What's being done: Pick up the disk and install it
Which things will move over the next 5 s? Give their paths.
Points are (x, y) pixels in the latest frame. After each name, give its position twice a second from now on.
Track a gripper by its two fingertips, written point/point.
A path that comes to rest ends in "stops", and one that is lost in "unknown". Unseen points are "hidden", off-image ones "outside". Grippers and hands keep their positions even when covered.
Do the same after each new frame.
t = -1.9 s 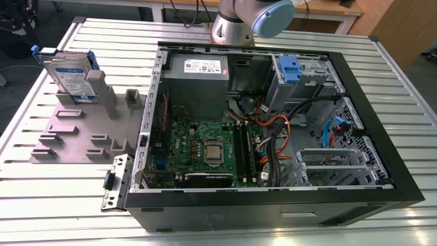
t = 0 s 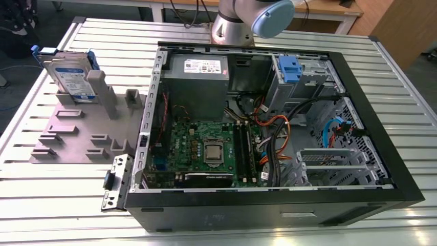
gripper: (35, 42)/(35, 43) (38, 40)/(34, 44) (42, 38)/(32, 48) (44, 40)/(34, 50) (45, 40)/(34, 52) (46, 41)/(36, 53) (46, 42)/(36, 54) (46, 42)/(36, 54) (46, 42)/(37, 55) stops

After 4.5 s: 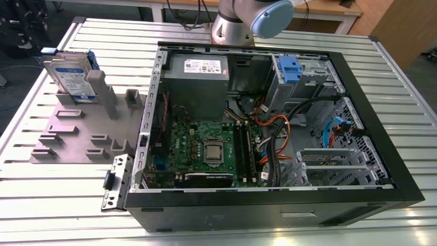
gripper: (47, 43)/(38, 55) (49, 44)/(39, 56) (49, 45)/(40, 57) (51, 43)/(40, 57) (52, 44)/(41, 58) (53, 48)/(43, 62) (54, 51)/(45, 65) (56, 53)/(47, 68) (58, 56)/(50, 71) stops

